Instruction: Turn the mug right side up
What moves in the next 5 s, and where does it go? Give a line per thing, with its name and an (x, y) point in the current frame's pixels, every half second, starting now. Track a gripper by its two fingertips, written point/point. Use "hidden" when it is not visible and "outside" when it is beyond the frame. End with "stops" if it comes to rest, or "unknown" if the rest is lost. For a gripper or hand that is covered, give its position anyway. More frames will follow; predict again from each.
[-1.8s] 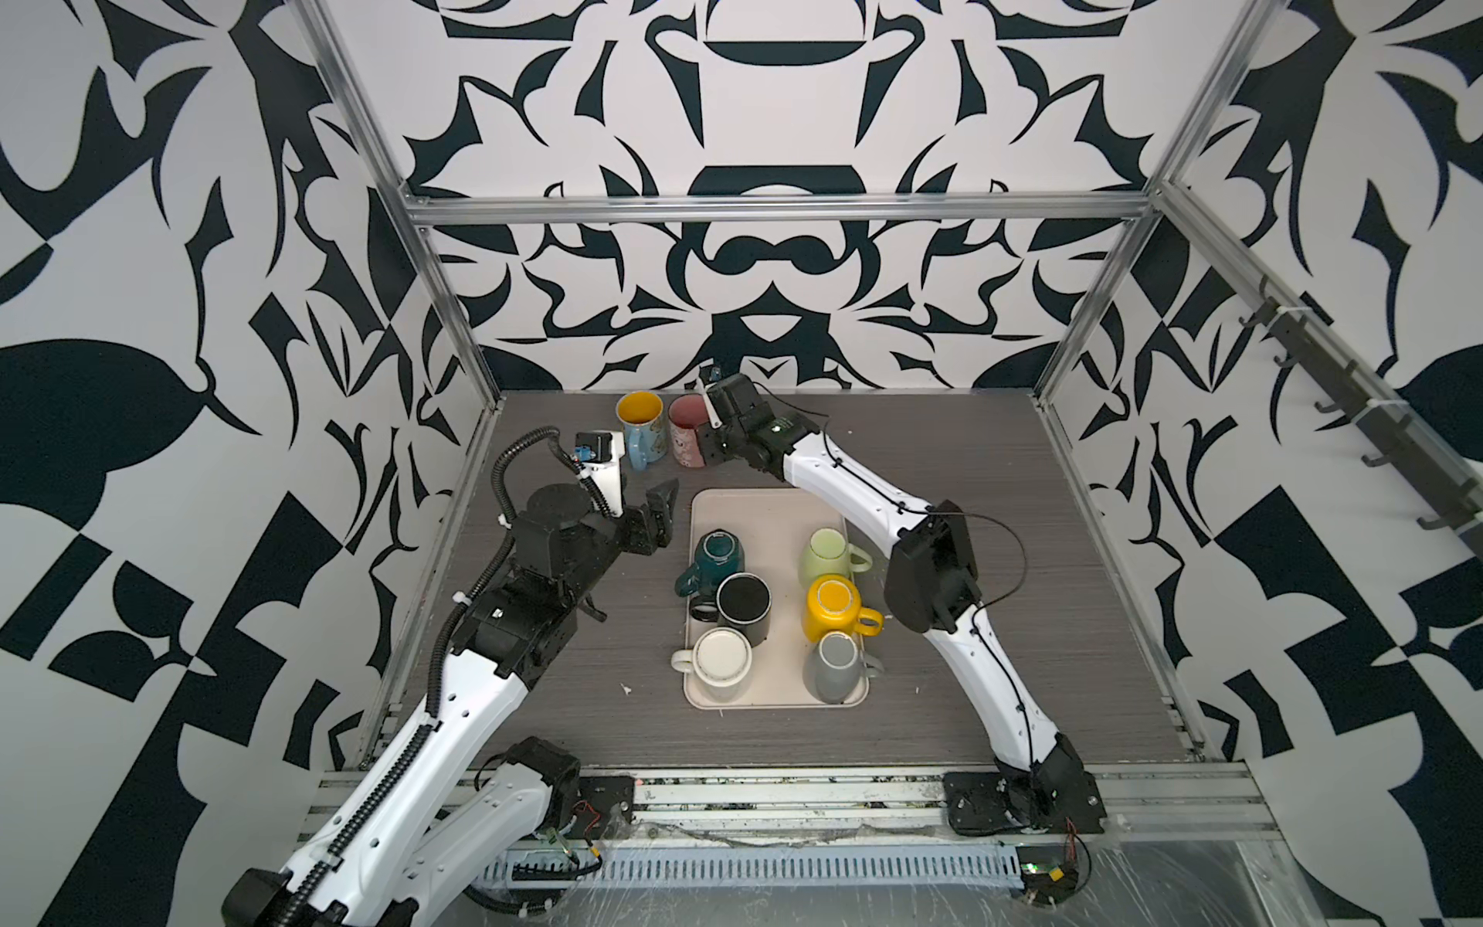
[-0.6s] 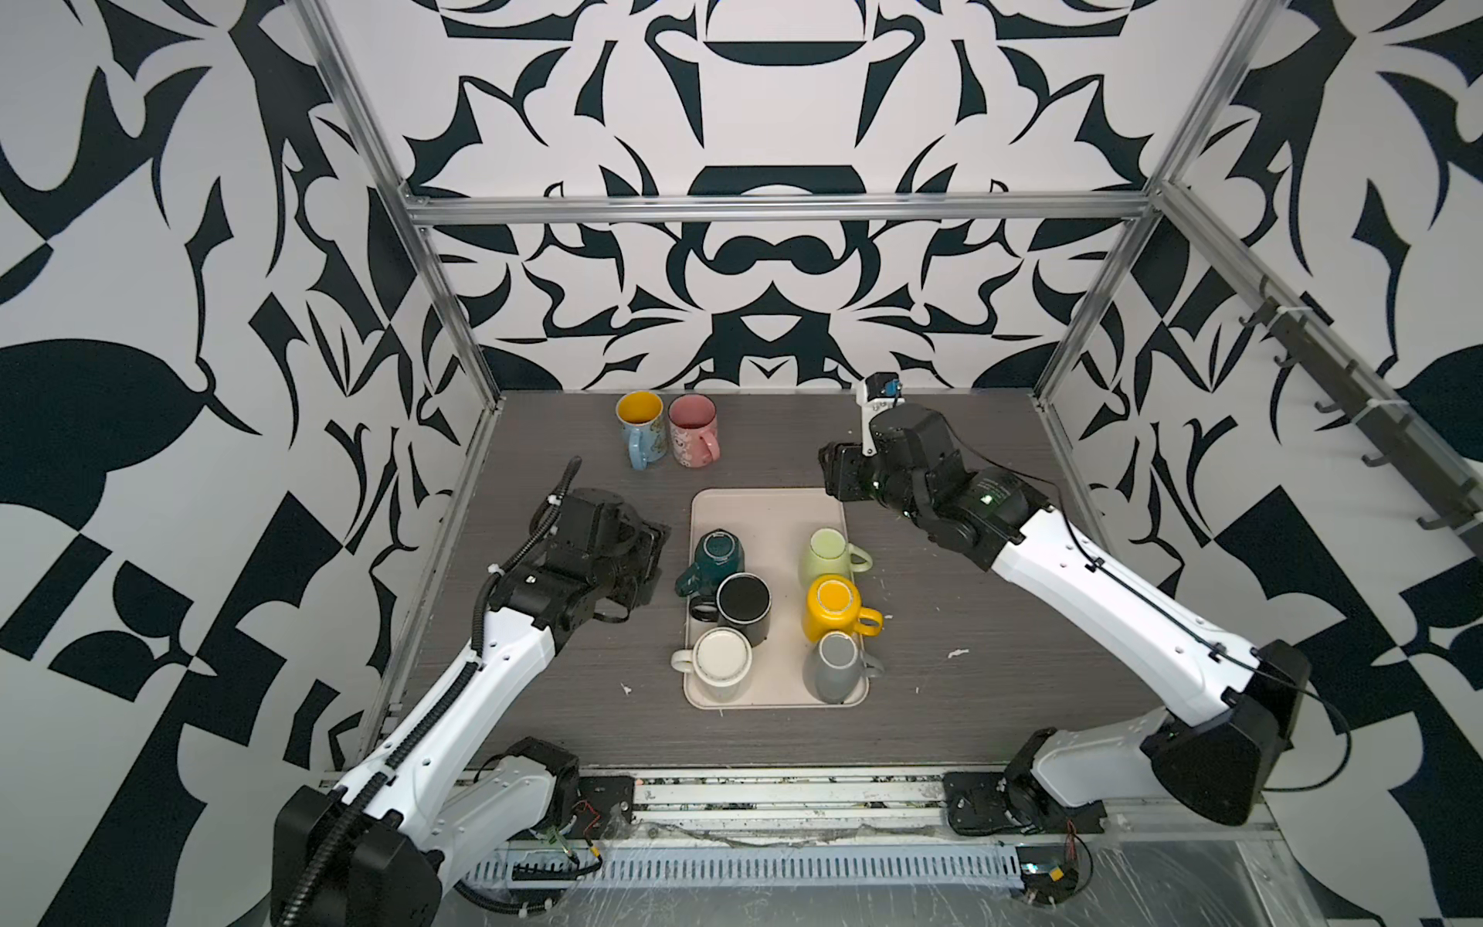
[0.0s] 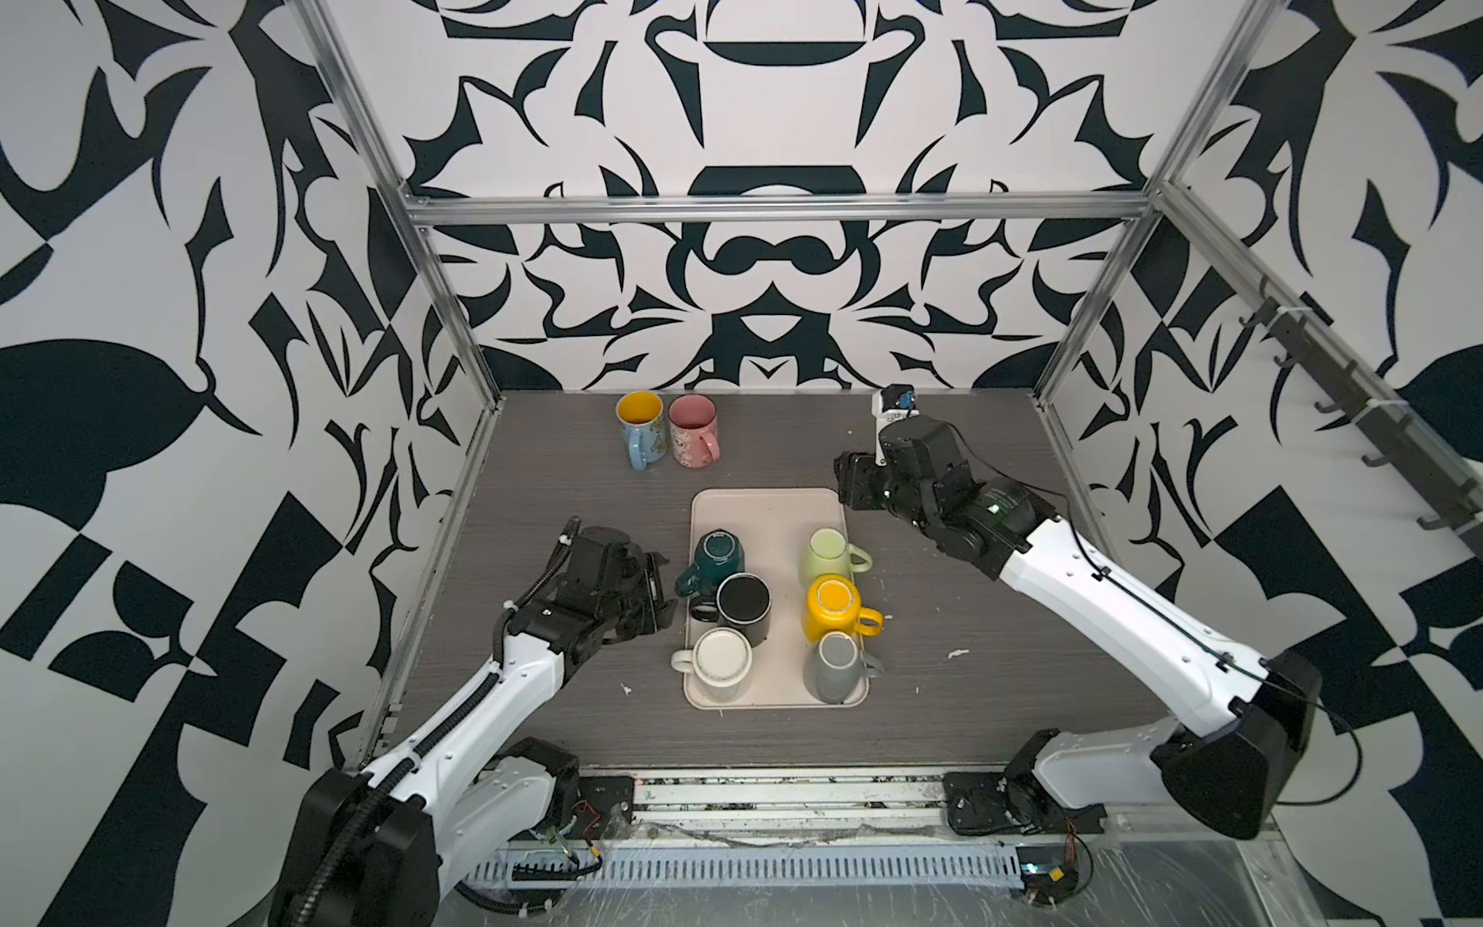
dark green mug: (716, 559) (716, 559) (716, 559) (717, 557) (718, 554) (721, 555) (720, 553) (720, 537) (727, 513) stops
robot's left gripper: (674, 599)/(667, 562) (683, 594)/(677, 560) (687, 589)/(682, 563) (691, 576)/(687, 557) (695, 567)/(691, 548) (697, 563)/(694, 549) (701, 542)/(700, 535) (708, 507)/(707, 503) (721, 475)/(721, 471) (747, 474)/(750, 473) (758, 501)/(762, 504)
robot's right gripper: (836, 462)/(875, 462) (838, 461)/(877, 462) (839, 461)/(878, 463) (841, 460)/(880, 462) (838, 463)/(876, 465) (838, 463)/(877, 465) (842, 461)/(880, 464) (845, 463)/(883, 465) (844, 467)/(880, 469) (833, 471)/(867, 473) (806, 437)/(839, 433)

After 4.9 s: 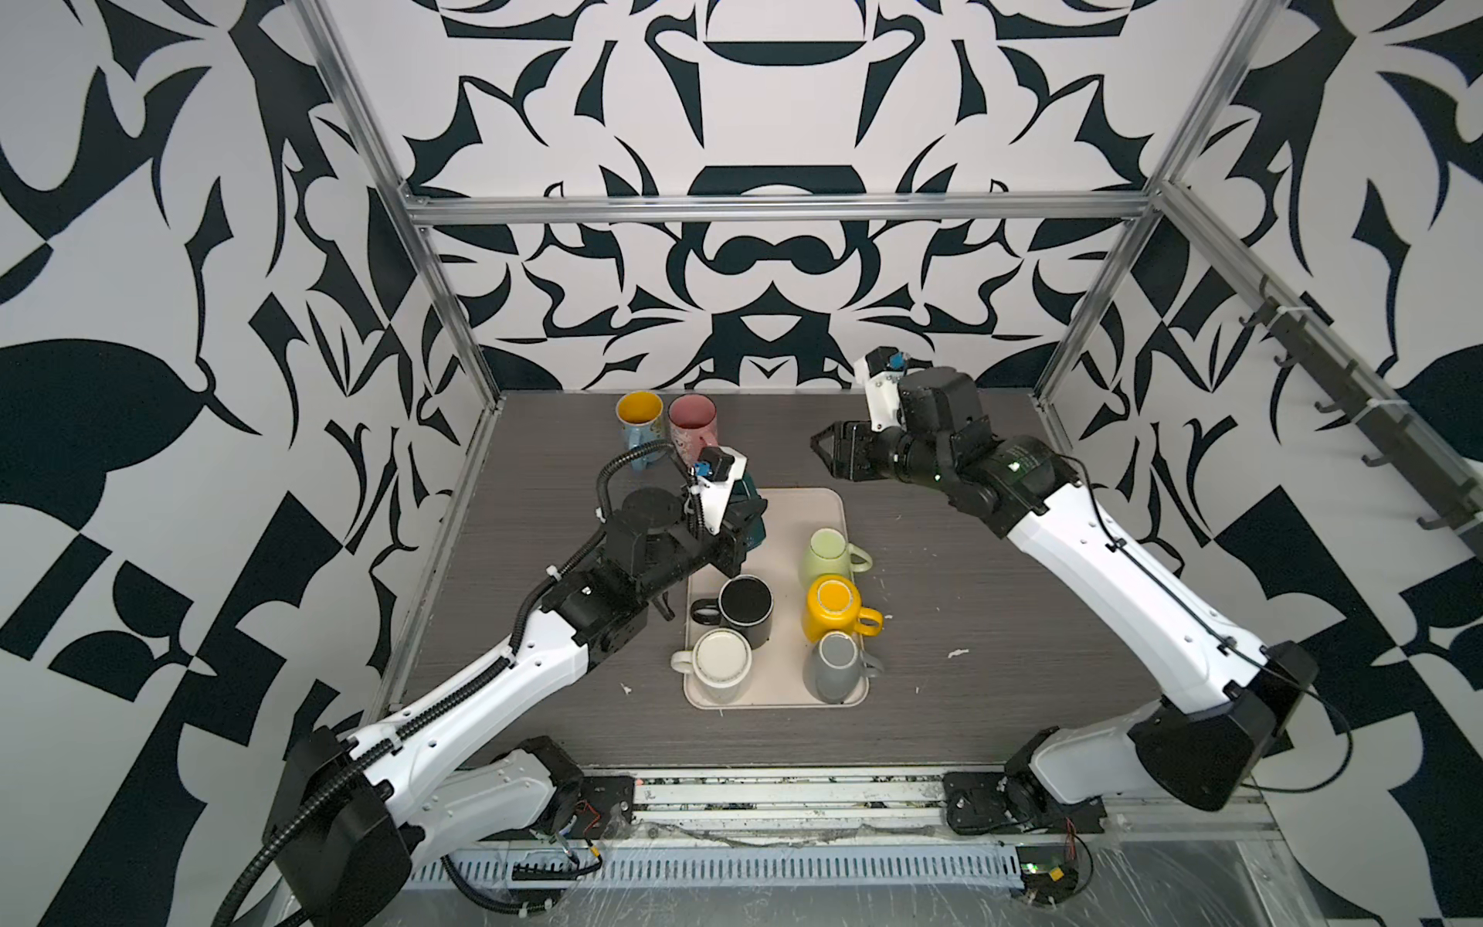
dark green mug: (737, 510) (726, 484) (727, 474) (732, 468) (734, 469) (742, 467) (757, 457) (767, 441) (754, 429) stops
robot's left gripper: (760, 499)/(764, 501) (765, 503)/(768, 507) (763, 501)/(765, 505) (768, 498)/(770, 503) (771, 500)/(773, 504) (767, 499)/(772, 509) (750, 477)/(766, 504) (705, 469)/(738, 496) (641, 471)/(688, 482) (637, 482)/(679, 481) (640, 484)/(681, 481)
robot's right gripper: (811, 442)/(844, 440) (787, 445)/(818, 438) (773, 465)/(798, 455) (758, 494)/(778, 484) (757, 501)/(764, 497) (761, 502)/(765, 500) (775, 494)/(780, 492) (781, 462)/(787, 460) (756, 458)/(761, 457) stops

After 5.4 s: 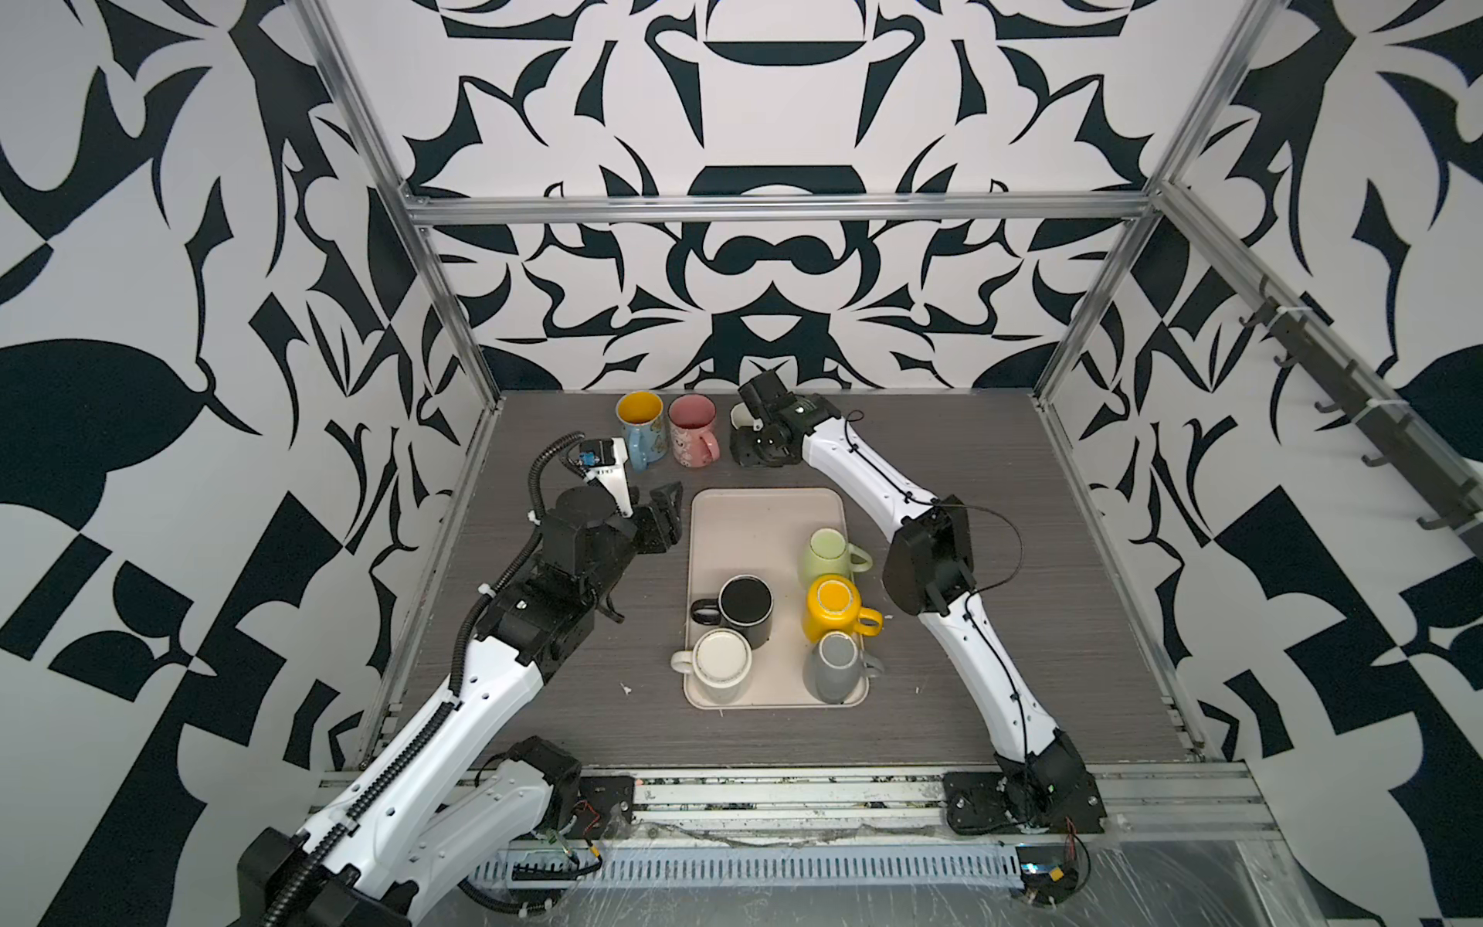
robot's left gripper: (638, 489)/(680, 485) (639, 493)/(680, 489) (638, 493)/(679, 490) (638, 494)/(679, 490) (640, 494)/(681, 491) (641, 494)/(682, 491) (658, 472)/(702, 471) (683, 474)/(724, 470) (664, 471)/(707, 467) (629, 483)/(673, 471) (609, 483)/(653, 466)
robot's right gripper: (750, 454)/(755, 454) (745, 448)/(752, 448) (736, 436)/(746, 437) (735, 443)/(748, 444) (734, 458)/(754, 459) (739, 443)/(764, 443) (808, 448)/(850, 446) (905, 500)/(949, 510) (822, 516)/(864, 522) (828, 491)/(854, 511) (866, 520)/(879, 552)

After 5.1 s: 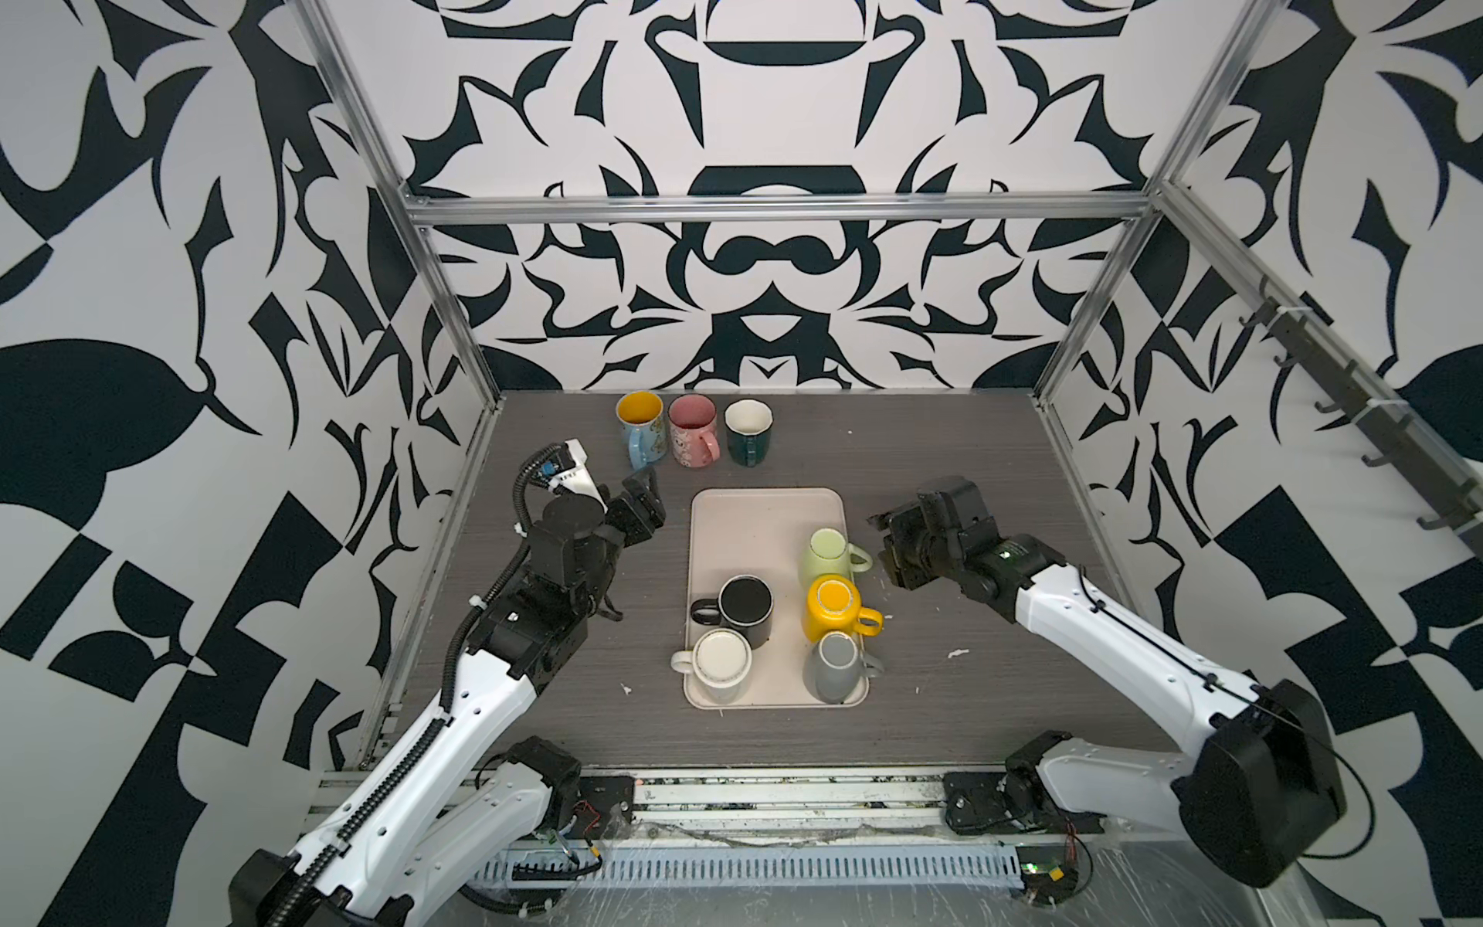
light green mug: (830, 556) (830, 556) (830, 556) (827, 556) (822, 557) (819, 557) (817, 551) (819, 543) (813, 537) (811, 533) (804, 525)
robot's right gripper: (870, 520)/(880, 554) (855, 537)/(862, 572) (853, 536)/(859, 569) (847, 542)/(851, 563) (844, 543)/(846, 553) (836, 537)/(836, 540) (826, 522)/(826, 523) (823, 508)/(824, 509) (807, 504)/(808, 505) stops

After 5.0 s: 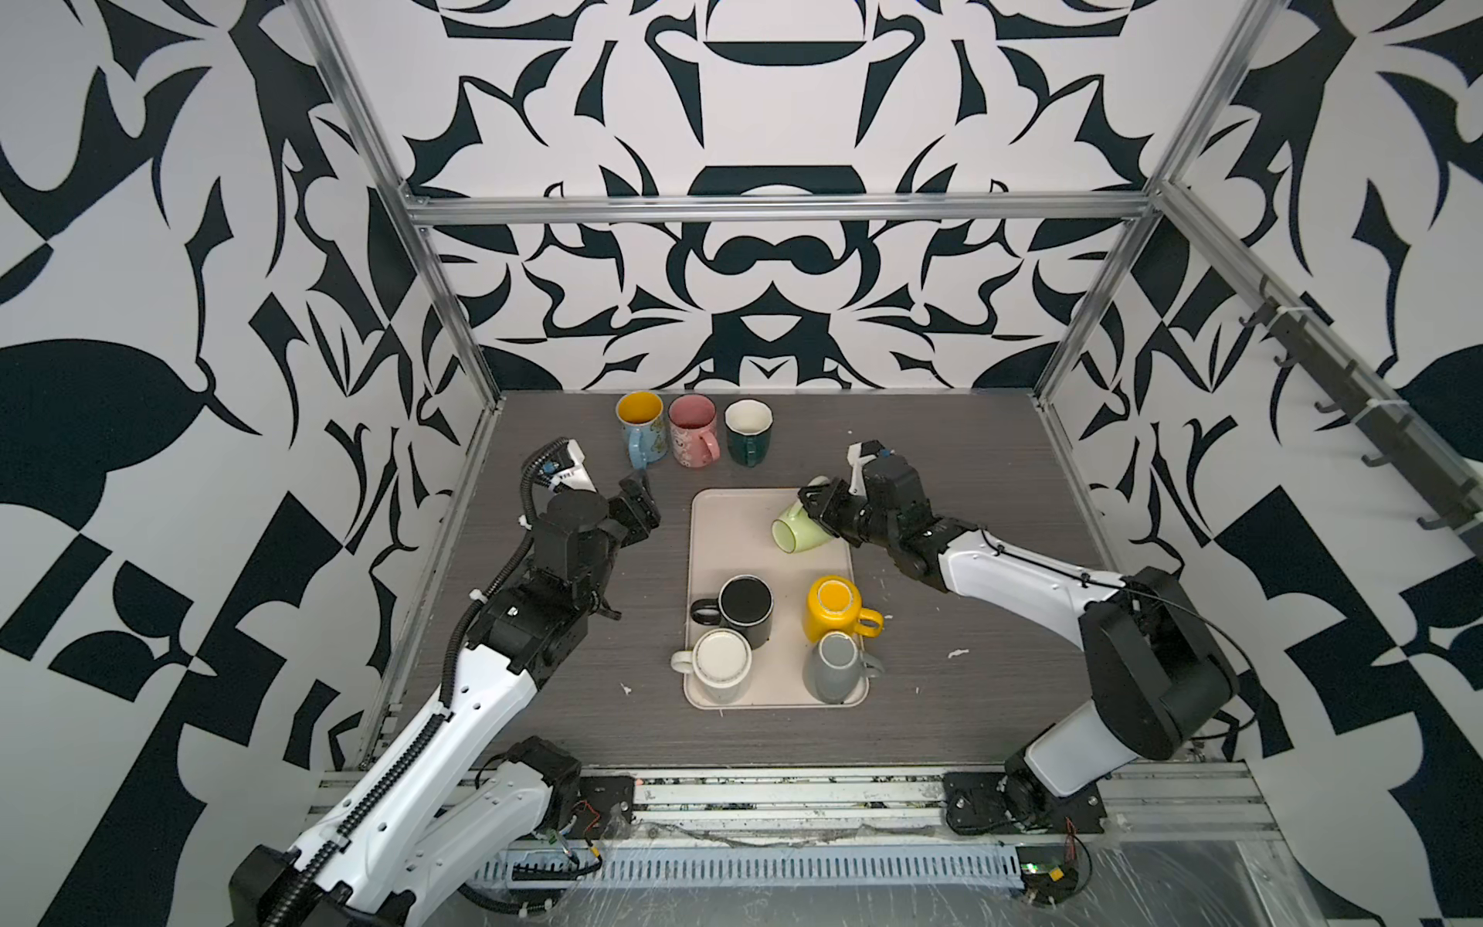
light green mug: (804, 526) (799, 514) (797, 505) (804, 488) (799, 468) (794, 450) (782, 444) (777, 443) stops
robot's left gripper: (598, 490)/(643, 472) (629, 465)/(674, 453) (669, 439)/(713, 437) (694, 407)/(734, 410) (724, 395)/(755, 406) (722, 431)/(751, 442) (730, 444)/(755, 455) (731, 447)/(754, 457) (734, 458)/(751, 464) stops
robot's right gripper: (800, 499)/(801, 500) (793, 499)/(793, 499) (785, 496)/(786, 496) (782, 495)/(783, 495) (765, 493)/(766, 492) (762, 479)/(763, 478) (748, 475)/(749, 474) (743, 471)/(744, 471) stops

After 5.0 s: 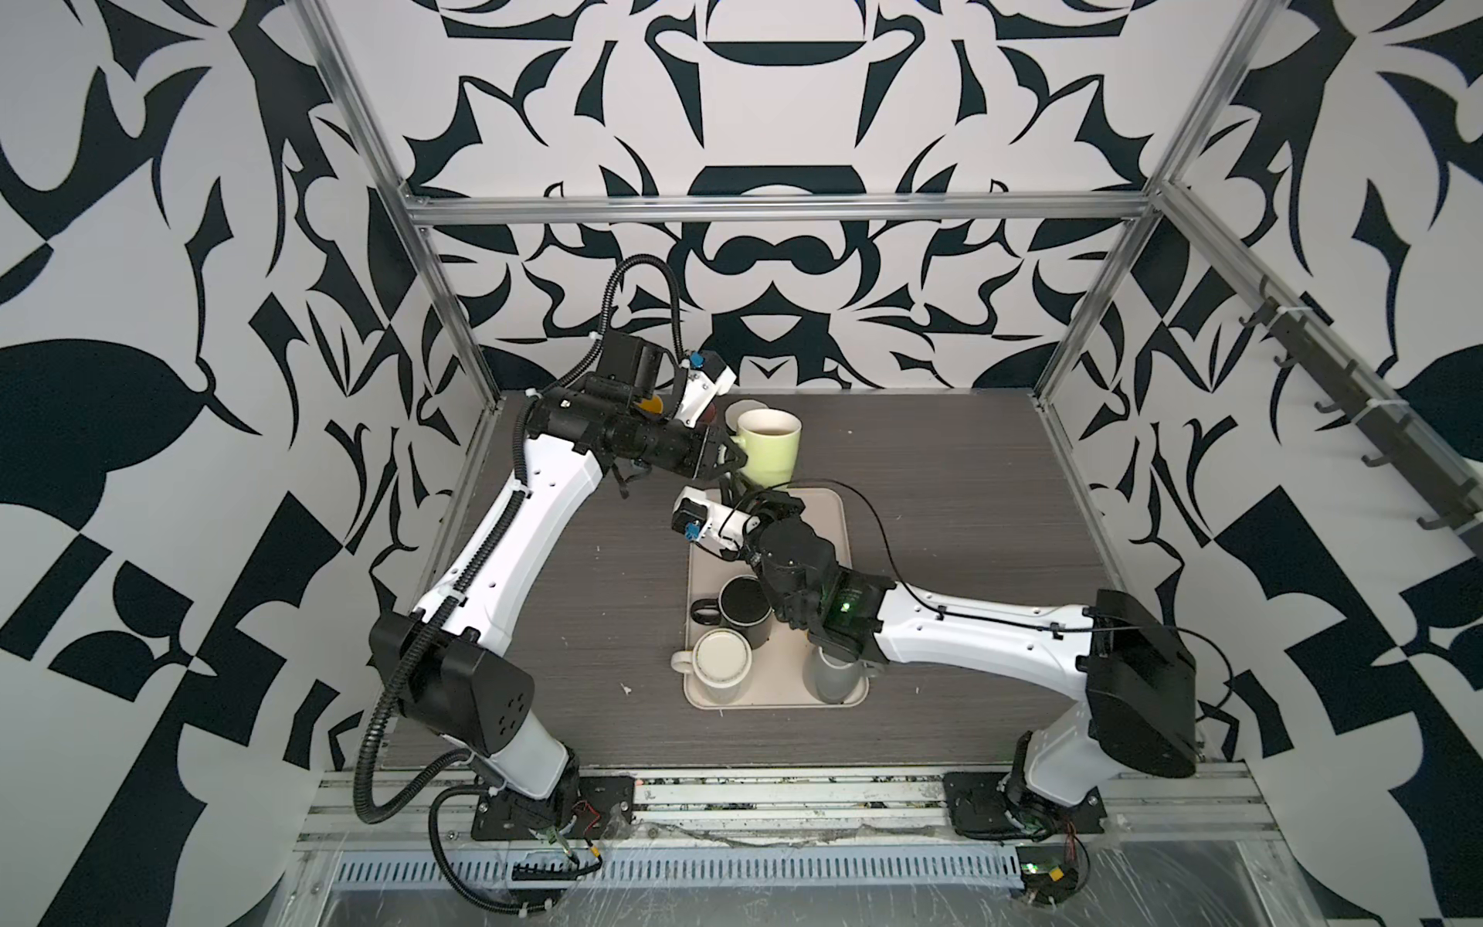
light green mug: (767, 447) (762, 454) (760, 438) (785, 440) (813, 447) (816, 423) stops
robot's left gripper: (738, 460)/(747, 463) (742, 463)/(748, 464) (742, 445)/(748, 446) (776, 444)/(783, 447) (798, 457)/(804, 460) (806, 433)/(813, 435) (795, 441)/(801, 442) (796, 436)/(808, 439) (782, 453)/(805, 458) (771, 415)/(798, 421) (725, 454)/(755, 464)
robot's right gripper: (732, 475)/(733, 474) (728, 476)/(728, 475) (776, 471)/(792, 459) (854, 467)/(876, 462) (863, 500)/(881, 501) (891, 498)/(908, 500) (889, 503)/(905, 505) (889, 498)/(905, 501) (887, 497)/(902, 500) (870, 511)/(894, 518) (872, 530)/(894, 546)

